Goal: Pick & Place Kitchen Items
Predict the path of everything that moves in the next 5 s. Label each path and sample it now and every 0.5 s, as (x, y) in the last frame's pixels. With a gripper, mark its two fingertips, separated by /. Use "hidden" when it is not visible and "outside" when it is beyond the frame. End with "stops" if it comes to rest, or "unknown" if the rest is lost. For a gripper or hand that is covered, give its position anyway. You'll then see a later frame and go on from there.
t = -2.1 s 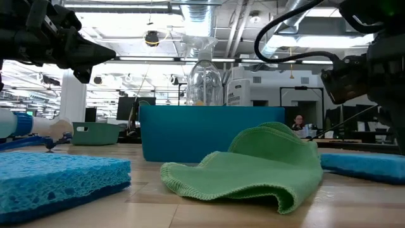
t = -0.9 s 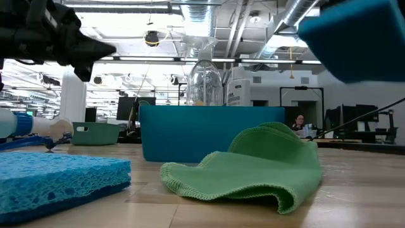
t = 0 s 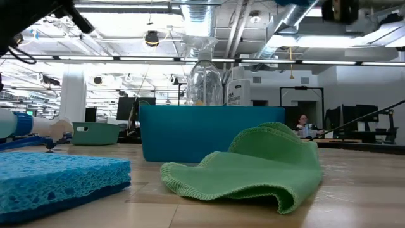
blue sponge: (292, 1) hidden hidden hidden hidden hidden hidden (183, 1) (154, 13) (148, 22) (162, 26)
robot's left gripper: outside outside outside outside outside outside outside outside outside (132, 11)/(132, 11) (154, 23)/(154, 23)
robot's right gripper: (298, 3)/(298, 3) outside outside outside outside outside outside outside outside outside outside

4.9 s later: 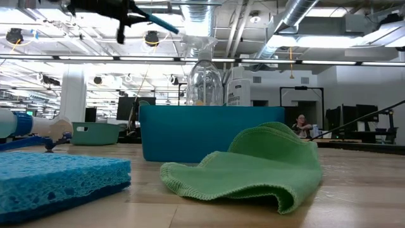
blue sponge: (162, 23) (163, 37) (163, 50) (140, 60) (110, 68) (99, 86) (101, 107) (100, 114) (99, 117) (98, 117) (91, 119)
robot's left gripper: (153, 19)/(153, 19) (159, 28)/(159, 27) (157, 39)/(157, 39) (136, 67)/(136, 67) (106, 60)/(106, 60) (93, 74)/(93, 74) (97, 99)/(97, 99) (97, 104)/(97, 104) (97, 108)/(97, 108) (97, 108)/(99, 104) (96, 110)/(101, 101)

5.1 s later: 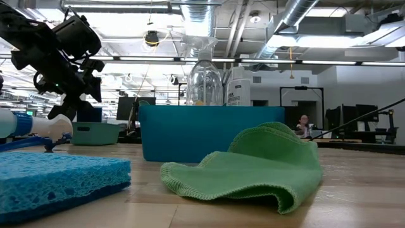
robot's left gripper: (96, 110)/(101, 101) (98, 110)/(103, 101) (101, 106)/(101, 105) (104, 104)/(104, 103) (104, 104)/(106, 100) (134, 59)/(136, 54) (145, 2)/outside outside outside (34, 79)/outside (84, 131)/(44, 113)

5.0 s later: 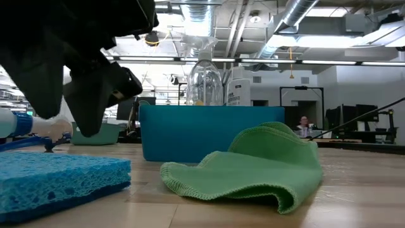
blue sponge: (52, 182) (48, 182) (43, 179) (43, 72) (81, 32) (125, 51) (128, 67) (117, 80) (107, 99) (100, 110) (97, 114)
robot's left gripper: (84, 131)/(44, 113) (63, 167)/(15, 156) (35, 170)/(31, 170) (4, 98)/(4, 98) (90, 31)/(90, 31) (120, 57)/(120, 57) (122, 70)/(122, 70) (111, 81)/(111, 81) (99, 100)/(99, 100) (93, 110)/(93, 110) (88, 114)/(88, 114)

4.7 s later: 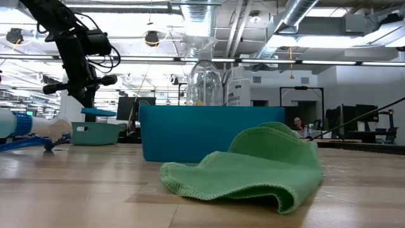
blue sponge: (99, 113) (96, 115) (93, 121) (92, 124) (92, 126) (92, 126) hidden hidden hidden hidden hidden
robot's left gripper: (92, 112)/(92, 112) (90, 113)/(90, 113) (88, 121)/(88, 120) (90, 119)/(90, 119) (87, 123)/(87, 123) (88, 123)/(88, 123) (86, 123)/(90, 123) (88, 119)/(95, 118) (102, 93)/(108, 90) (105, 89)/(110, 86) (130, 47)/(131, 39)

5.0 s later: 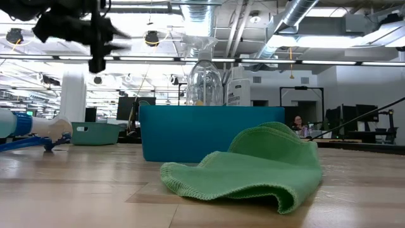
spray bottle with blue trigger: (16, 127) (16, 127) (16, 127) (16, 127) (16, 127) (16, 127) (16, 127) (16, 127) (15, 127) (18, 121) (27, 107)
robot's left gripper: (130, 47)/(131, 39) (125, 4)/outside (92, 26)/(88, 8) (49, 75)/(48, 59) (37, 105)/(44, 95) (23, 114)/(32, 104) (19, 122)/(33, 107) (19, 138)/(30, 129) (20, 137)/(28, 131) (21, 137)/(27, 132) (66, 113)/(71, 107)

